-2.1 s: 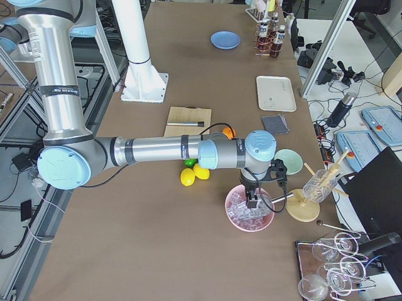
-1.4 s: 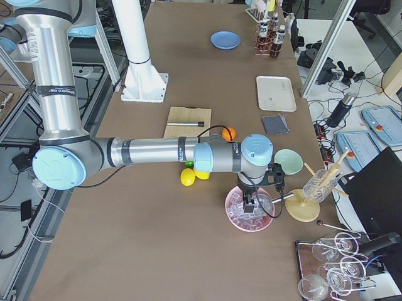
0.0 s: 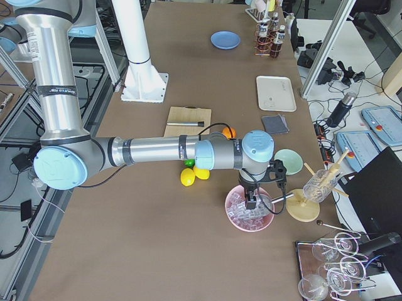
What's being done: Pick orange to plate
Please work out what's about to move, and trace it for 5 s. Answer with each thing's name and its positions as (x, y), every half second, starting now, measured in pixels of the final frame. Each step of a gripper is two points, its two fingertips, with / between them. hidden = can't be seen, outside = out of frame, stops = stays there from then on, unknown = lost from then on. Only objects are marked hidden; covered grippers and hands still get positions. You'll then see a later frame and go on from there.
right gripper: (251, 209)/(250, 202) (250, 209)/(249, 202) (249, 209)/(249, 202) (249, 209)/(248, 202) (248, 209)/(248, 202) (248, 209)/(247, 202) (247, 209)/(246, 202) (246, 206)/(245, 199) (245, 202)/(245, 195) (246, 192)/(246, 185) (247, 182)/(247, 175)

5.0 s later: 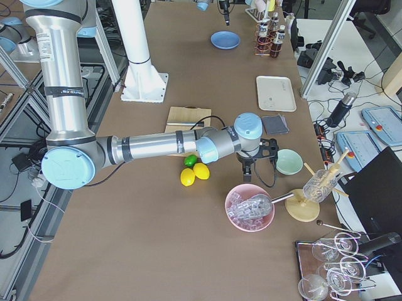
blue plate: (225, 40) (225, 40) (225, 40) (224, 40) (223, 40) (224, 40) (225, 42) (228, 50) (231, 57) (227, 69) (219, 82)
right gripper: (247, 182)/(247, 176) (246, 176)/(246, 170) (245, 171)/(245, 165) (244, 169)/(243, 163) (243, 167)/(242, 161) (242, 161)/(242, 155) (242, 152)/(241, 146) (240, 142)/(239, 137) (238, 133)/(238, 128) (236, 132)/(236, 127) (234, 135)/(233, 130)
left gripper: (228, 26)/(227, 23) (226, 29)/(226, 27) (225, 32)/(225, 30) (225, 33)/(225, 30) (224, 33)/(224, 31) (225, 33)/(225, 31) (226, 35)/(226, 33) (226, 42)/(226, 40) (227, 49)/(227, 47) (222, 59)/(222, 57) (215, 71)/(215, 69)

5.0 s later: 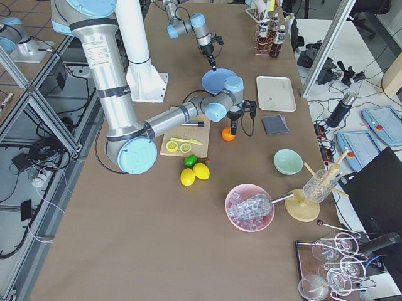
orange: (229, 134) (229, 134) (229, 134) (229, 130) (230, 121) (231, 112) (225, 99) (219, 87) (216, 83) (216, 87) (216, 88)
blue plate: (219, 82) (218, 85) (217, 88) stops
right gripper: (234, 135)/(233, 130) (232, 137)/(231, 132) (230, 139)/(229, 133) (229, 136)/(229, 129) (230, 126)/(230, 120) (230, 117)/(230, 111) (224, 104)/(225, 98) (218, 91)/(219, 86) (215, 87)/(216, 82) (215, 88)/(216, 83) (215, 82)/(216, 77)
left gripper: (215, 71)/(215, 69) (215, 73)/(215, 70) (214, 75)/(214, 72) (216, 73)/(216, 69) (219, 66)/(219, 63) (223, 59)/(223, 56) (229, 45)/(229, 41) (235, 30)/(235, 27) (237, 20)/(237, 17) (237, 15)/(236, 12) (237, 12)/(236, 9)

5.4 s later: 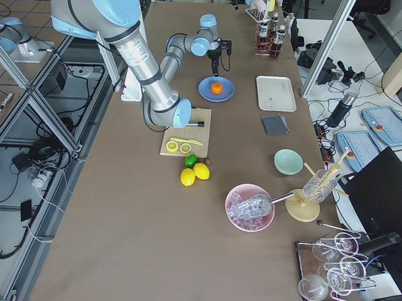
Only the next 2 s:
right gripper: (215, 77)/(216, 71) (228, 108)/(230, 104) (240, 142)/(244, 138) (235, 178)/(238, 172) (231, 208)/(231, 201)

